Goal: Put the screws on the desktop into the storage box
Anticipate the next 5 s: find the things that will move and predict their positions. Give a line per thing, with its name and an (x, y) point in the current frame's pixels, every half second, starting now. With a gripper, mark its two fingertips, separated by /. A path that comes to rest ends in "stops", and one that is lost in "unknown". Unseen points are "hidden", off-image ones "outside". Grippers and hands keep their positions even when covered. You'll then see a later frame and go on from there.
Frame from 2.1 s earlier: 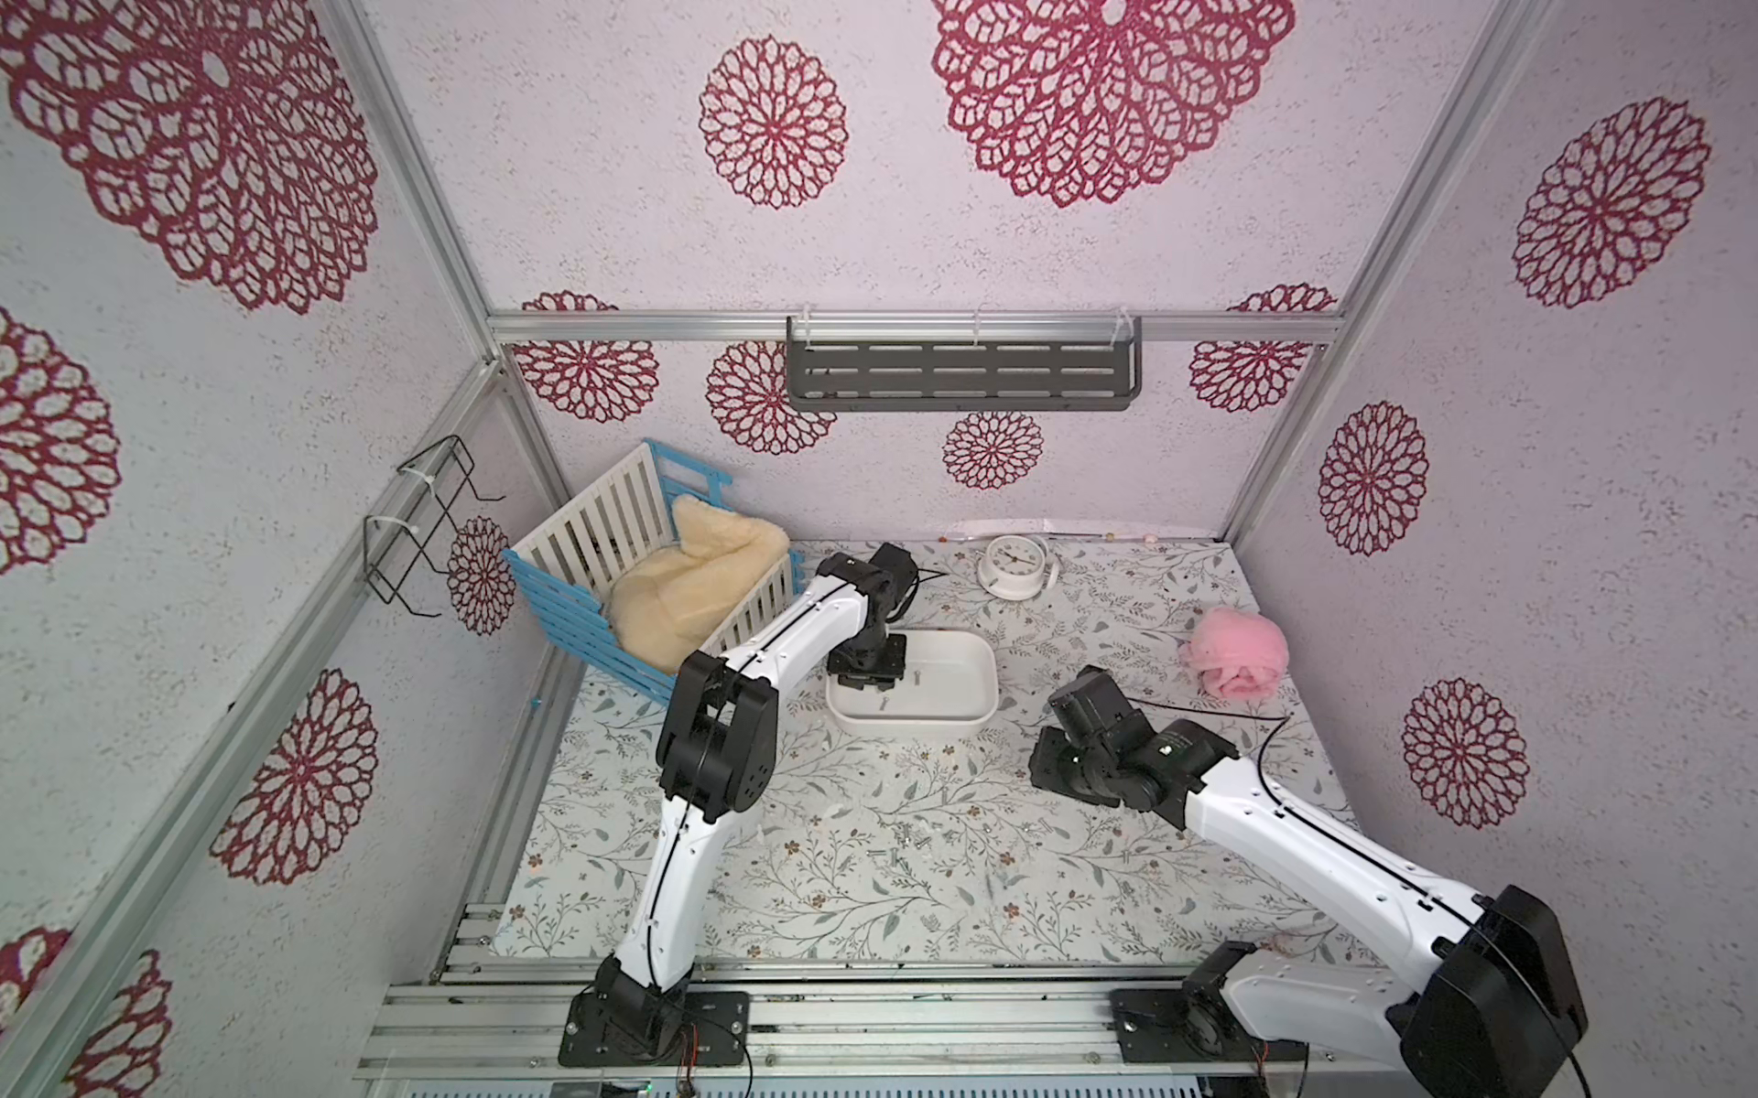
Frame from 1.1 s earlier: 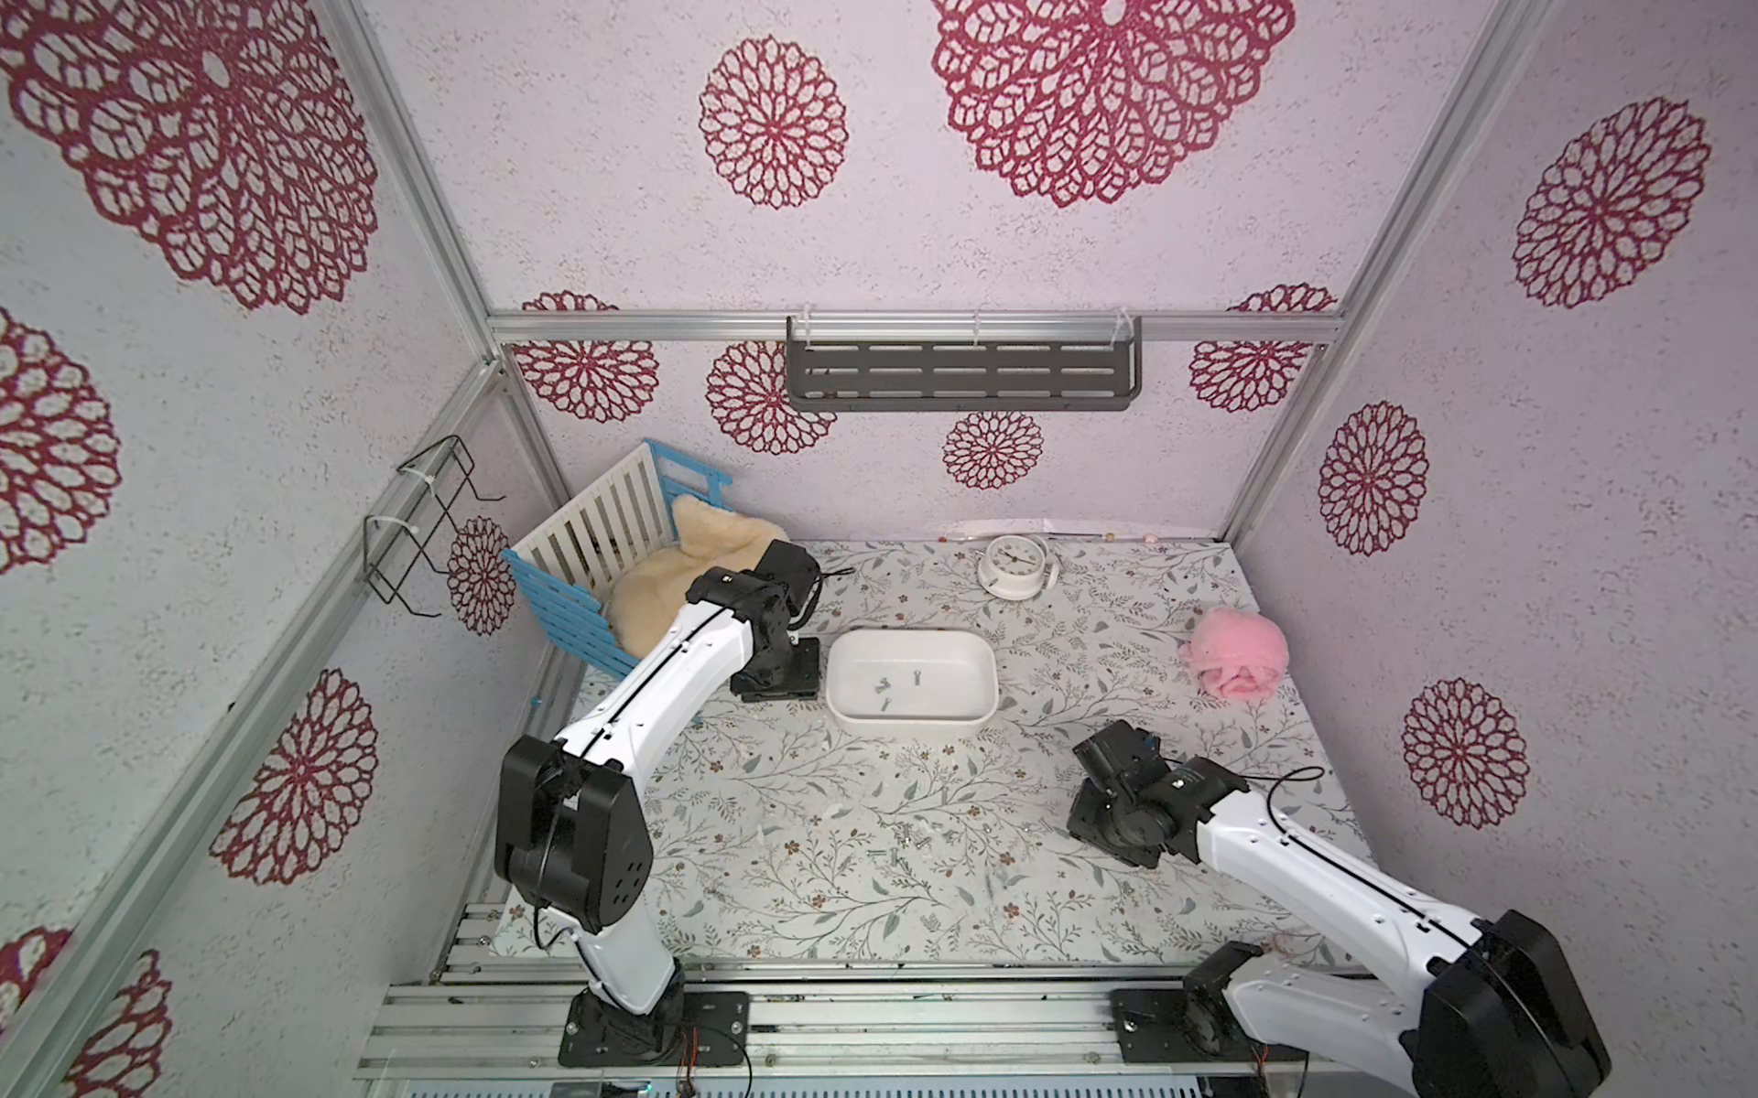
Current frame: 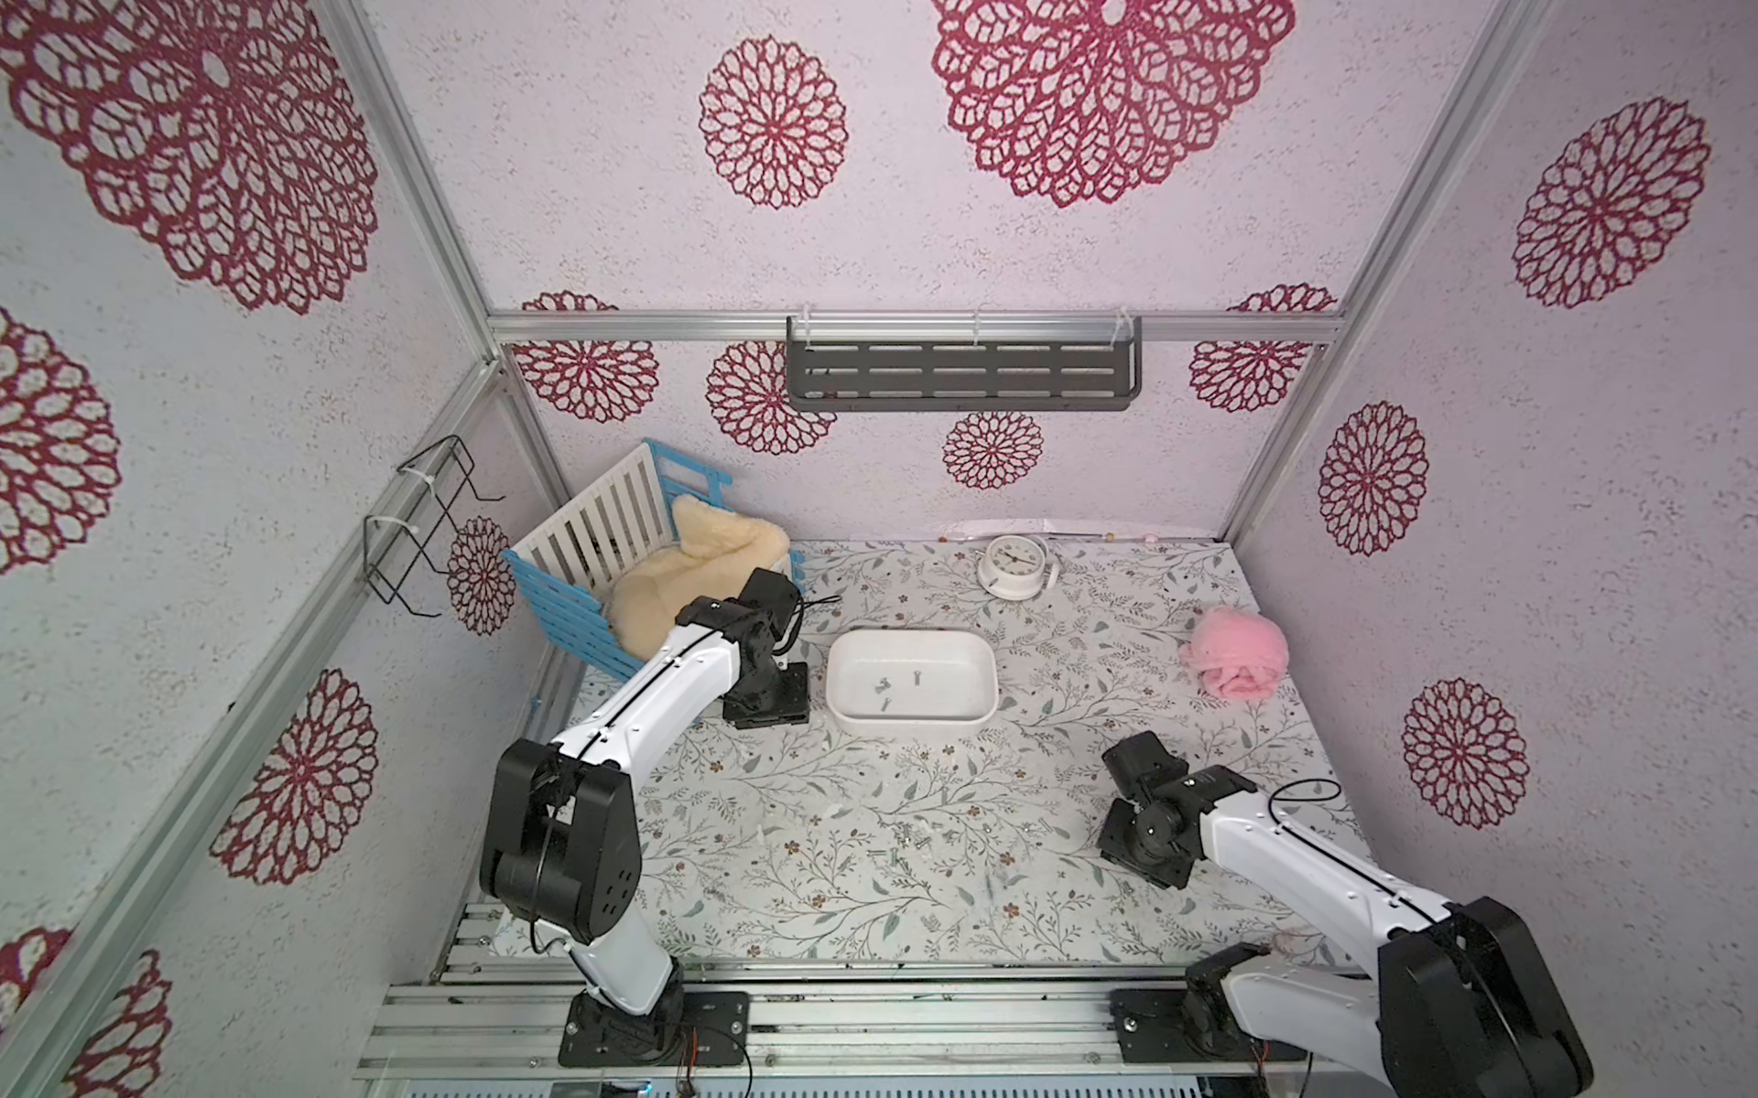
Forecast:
robot's right gripper: (1114, 853)/(1139, 866) (1114, 850)/(1137, 861) (1112, 850)/(1132, 861) (1114, 851)/(1127, 857) (1116, 850)/(1122, 853) (1106, 830)/(1113, 834) (1065, 765)/(1071, 768) (992, 678)/(998, 680) (936, 666)/(941, 667) (916, 657)/(935, 660) (928, 666)/(949, 668)

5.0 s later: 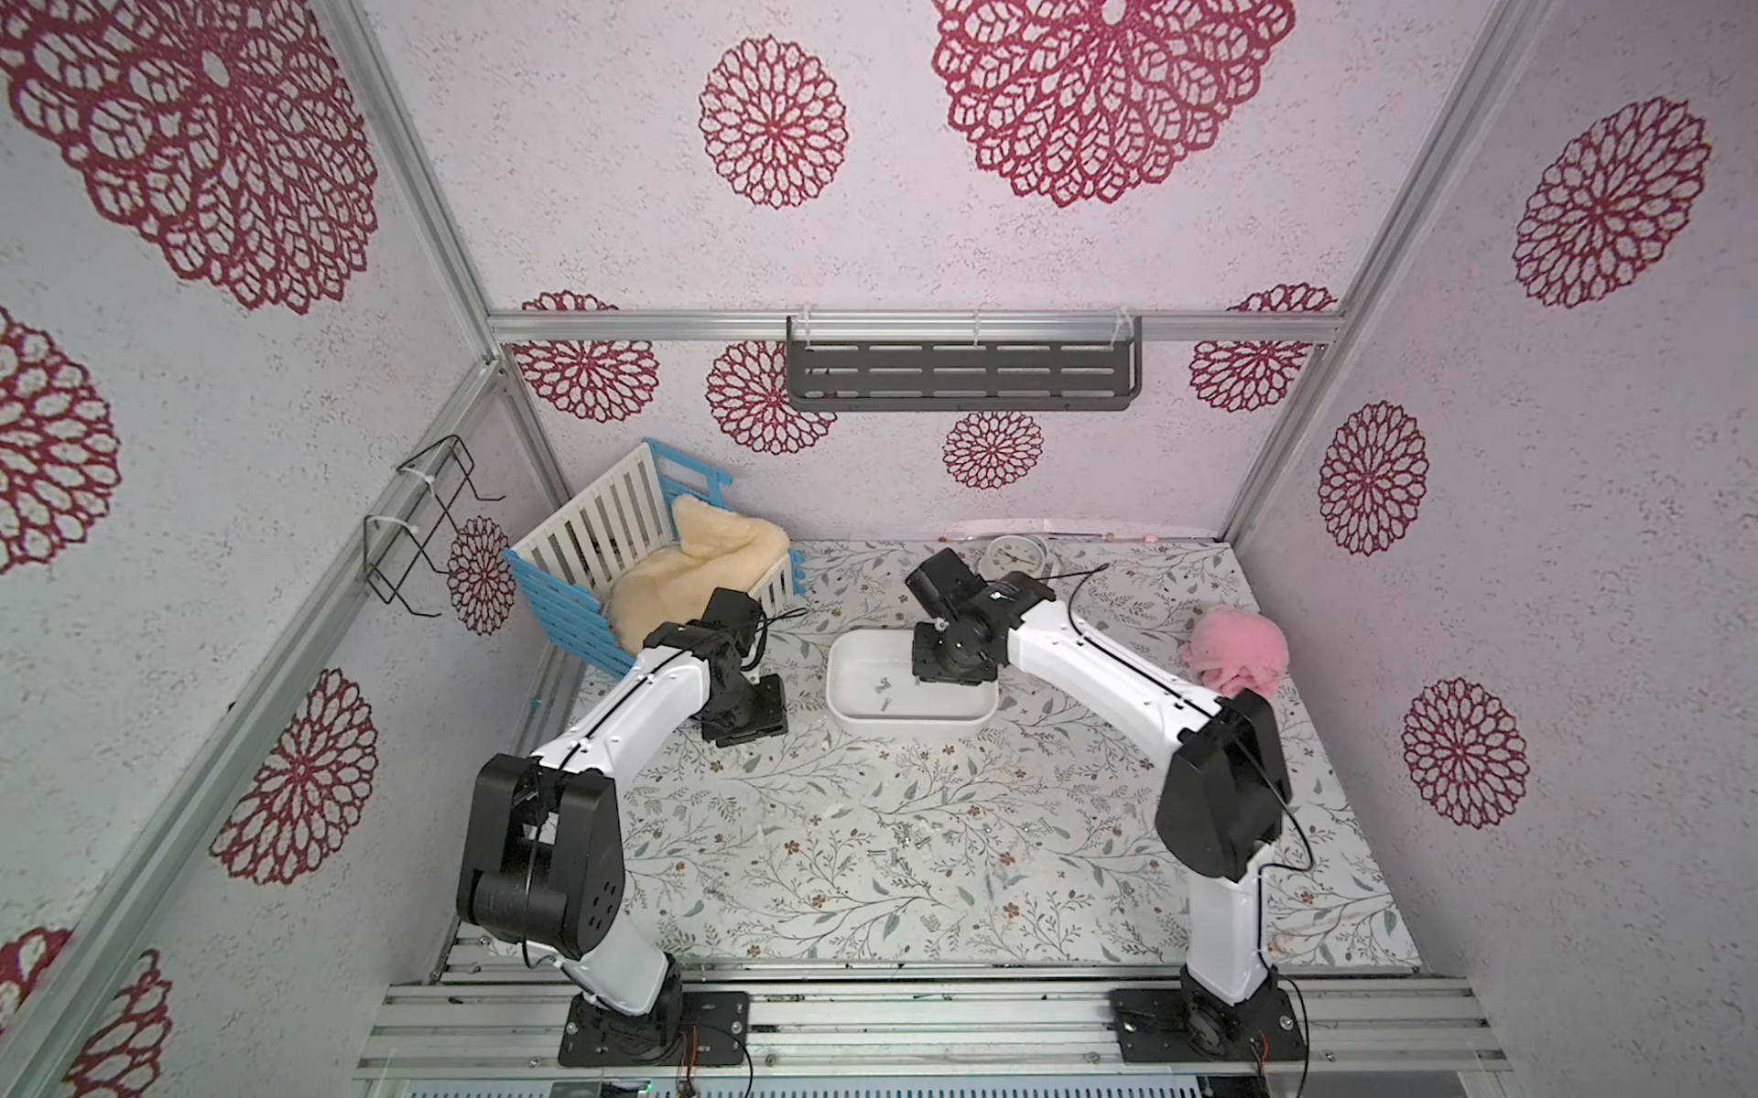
robot's left gripper: (755, 736)/(786, 729) (757, 738)/(788, 730) (758, 738)/(789, 730) (759, 737)/(790, 730) (761, 738)/(792, 730) (761, 738)/(792, 730) (849, 770)/(881, 772) (979, 805)/(1012, 820) (1058, 846)/(1089, 876) (1103, 857)/(1127, 894) (1113, 867)/(1135, 902)
robot's right gripper: (928, 666)/(949, 668) (995, 738)/(1018, 743) (1064, 795)/(1086, 804) (1090, 853)/(1114, 862) (1104, 865)/(1129, 875) (1099, 856)/(1125, 863) (1106, 766)/(1132, 778) (1173, 721)/(1201, 739) (1198, 708)/(1225, 728) stops

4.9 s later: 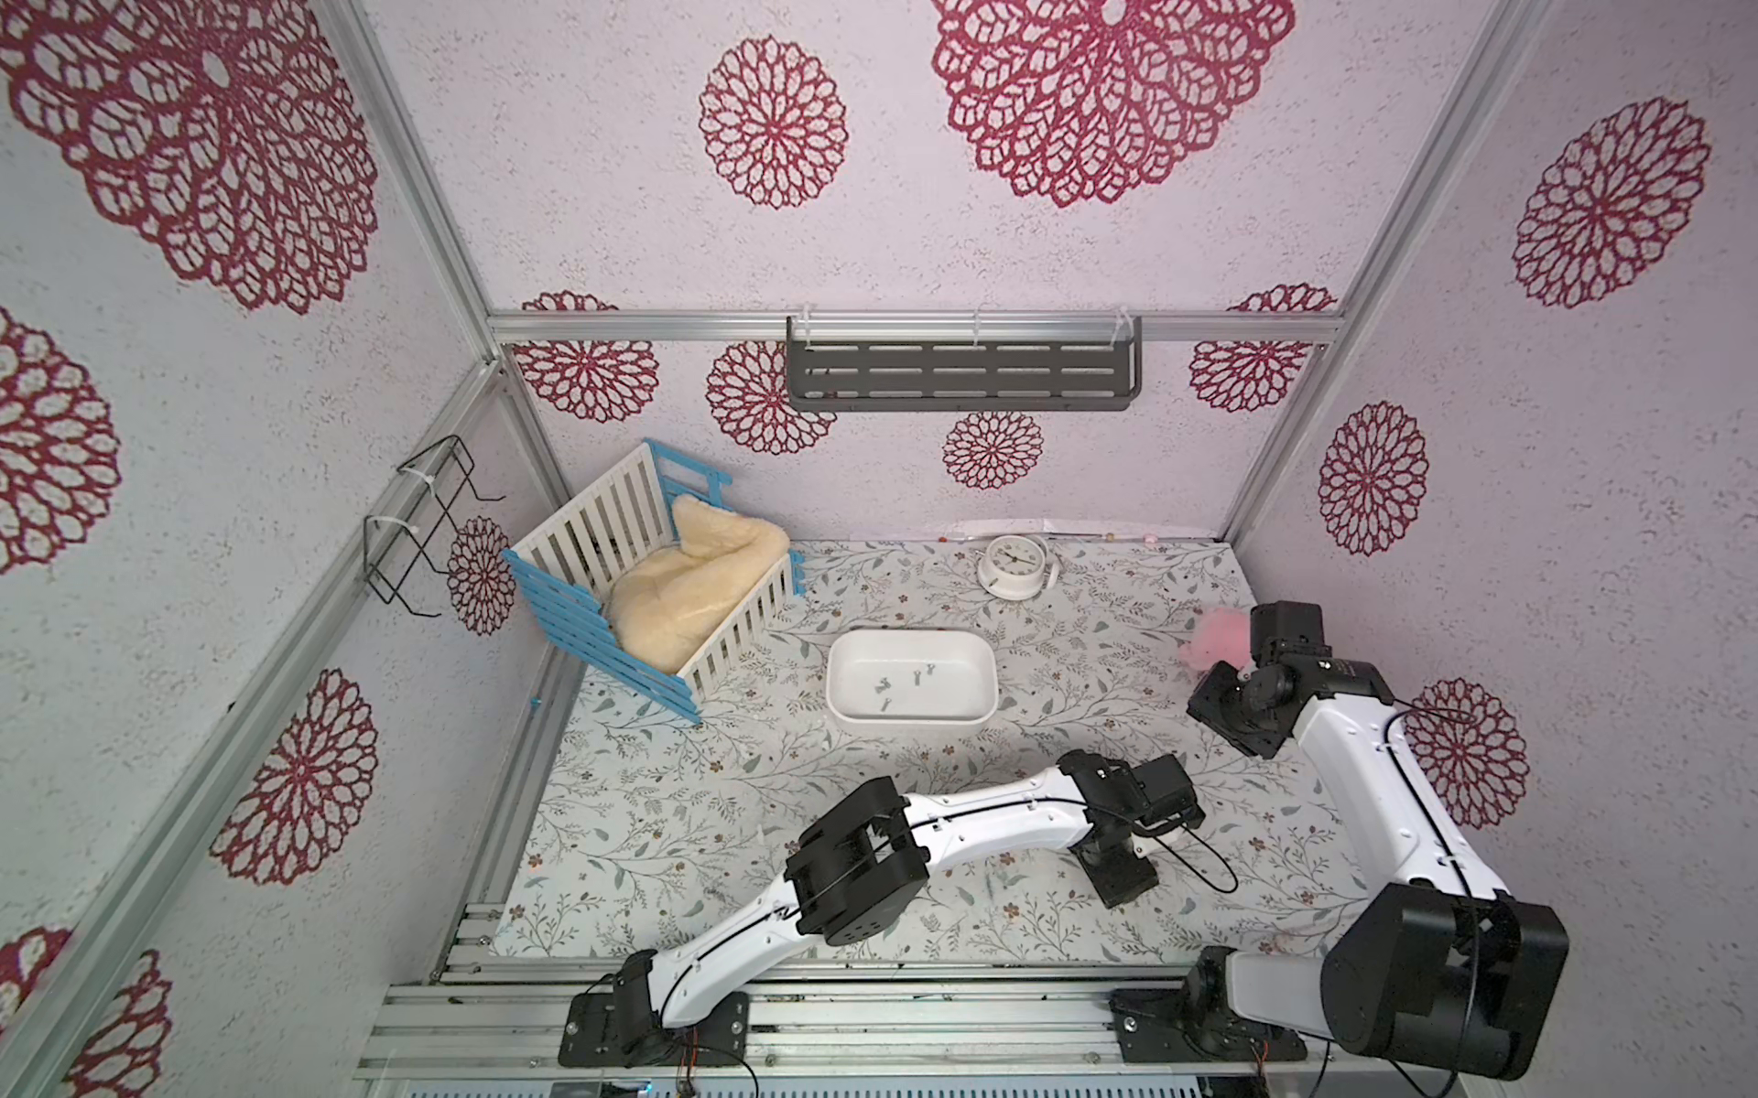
robot's left gripper: (1111, 867)/(1132, 902) (1119, 872)/(1141, 907) (1128, 876)/(1148, 909) (1126, 875)/(1142, 901) (1124, 883)/(1136, 901) (1126, 886)/(1133, 899) (1092, 879)/(1100, 892) (1010, 851)/(1018, 863) (943, 769)/(955, 779) (876, 696)/(889, 703) (856, 672)/(870, 677)
robot's right gripper: (1196, 708)/(1222, 727) (1196, 708)/(1222, 726) (1195, 707)/(1220, 724) (1194, 707)/(1217, 724) (1192, 707)/(1214, 722) (1193, 706)/(1213, 721) (1193, 707)/(1211, 720) (1187, 715)/(1205, 728) (1142, 718)/(1160, 729) (1057, 757)/(1075, 766) (1024, 806)/(1044, 814)

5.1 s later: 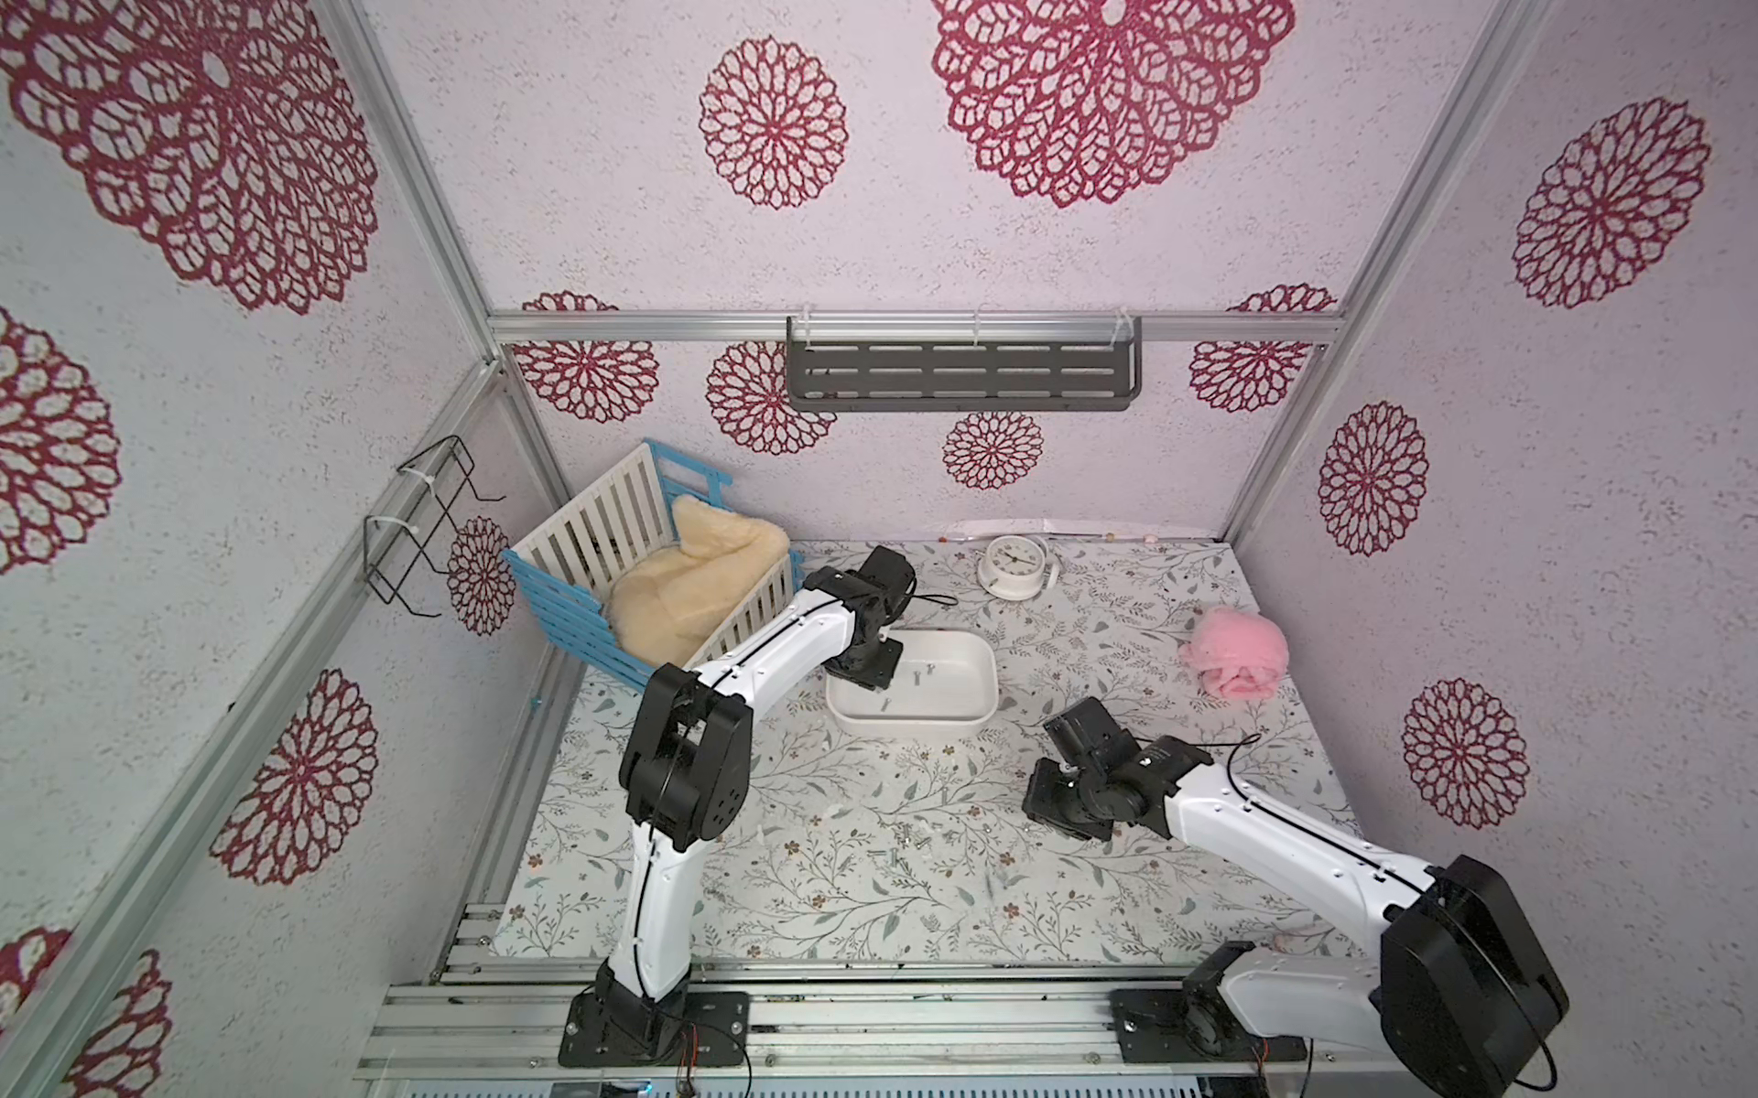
robot's left gripper: (856, 672)/(869, 677) (853, 682)/(876, 690) (814, 631)/(847, 638) (757, 715)/(791, 721) (751, 734)/(785, 739) stops
robot's right gripper: (1023, 806)/(1043, 814) (1012, 809)/(1035, 818) (1009, 826)/(1032, 833) (1016, 818)/(1043, 823) (1043, 819)/(1069, 823) (1041, 826)/(1067, 829) (1034, 824)/(1057, 826) (1036, 821)/(1049, 822) (1041, 820)/(1045, 821) (1031, 785)/(1034, 786) (974, 671)/(977, 671)

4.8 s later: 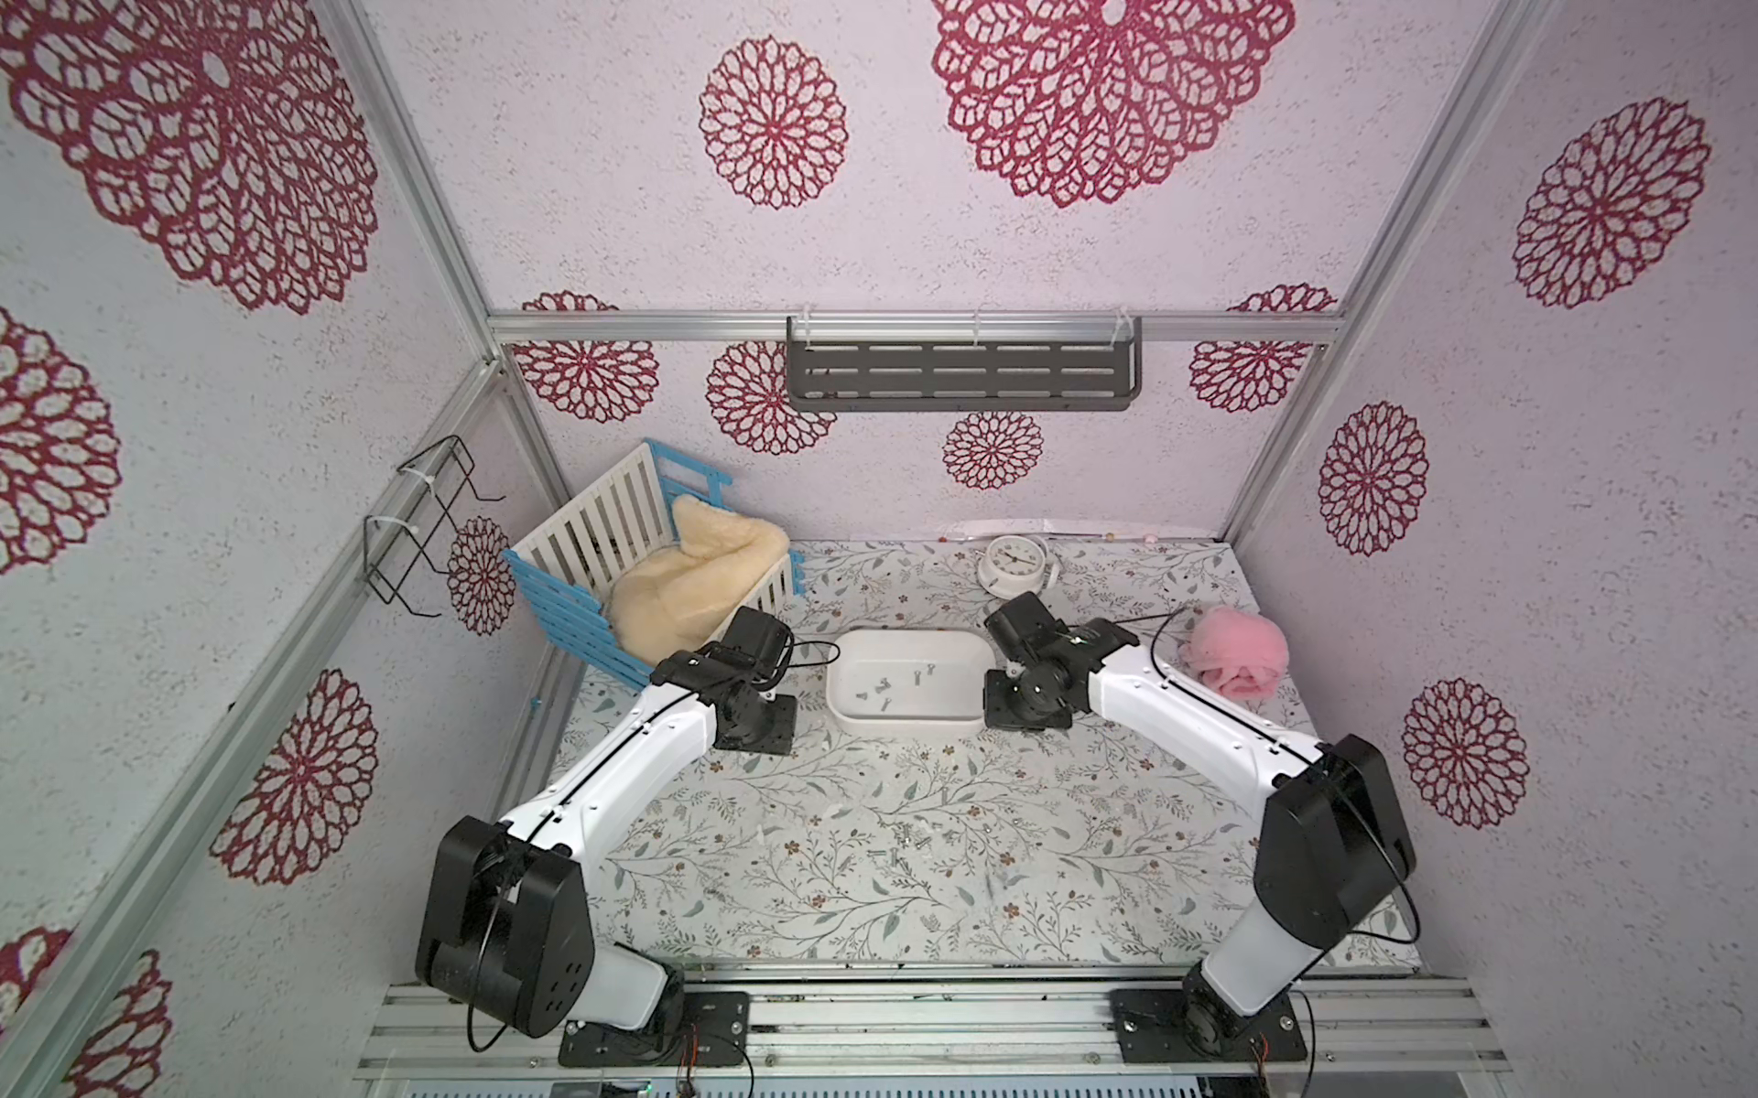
robot's left gripper: (750, 732)/(784, 735) (749, 731)/(783, 734) (749, 729)/(783, 732) (748, 729)/(783, 732) (759, 732)/(793, 735) (823, 785)/(854, 793) (836, 824)/(866, 832) (833, 847)/(861, 854) (831, 853)/(859, 861) stops
robot's right gripper: (1004, 716)/(1006, 716) (927, 649)/(929, 649) (872, 665)/(874, 665) (852, 658)/(877, 659) (886, 636)/(919, 634) (975, 700)/(1007, 704) (1018, 718)/(1050, 725) (1025, 729)/(1057, 737) stops

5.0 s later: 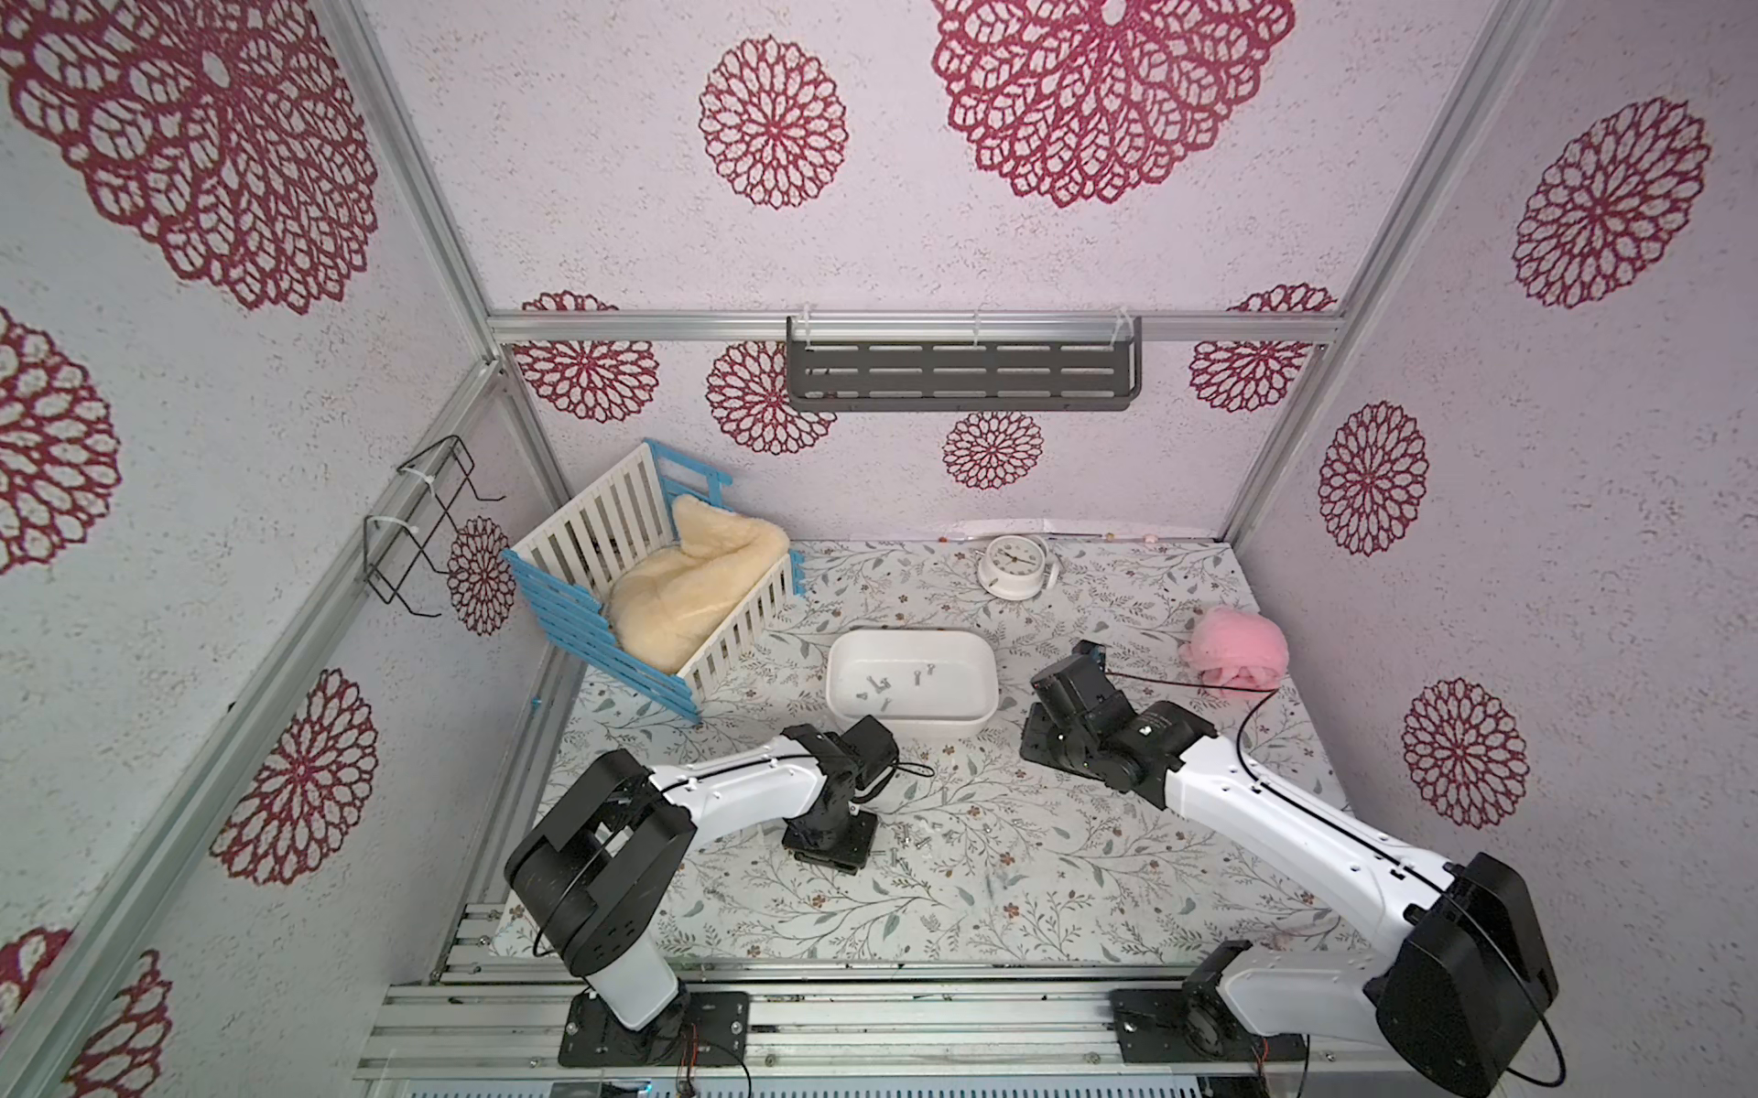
robot's left gripper: (830, 864)/(853, 870) (837, 868)/(849, 872) (841, 869)/(846, 871) (845, 823)/(849, 825) (848, 694)/(852, 695) (862, 668)/(866, 669) (862, 682)/(869, 683) (862, 688)/(871, 690) (826, 641)/(847, 644) (752, 712)/(776, 713) (755, 713)/(779, 712)
robot's right gripper: (1028, 731)/(1054, 739) (1027, 730)/(1053, 738) (1029, 736)/(1055, 744) (1029, 736)/(1055, 744) (1034, 735)/(1060, 744) (1035, 742)/(1060, 750) (1036, 747)/(1062, 756) (1036, 750)/(1061, 759) (1031, 758)/(1056, 767) (1012, 787)/(1040, 796) (1006, 801)/(1034, 807)

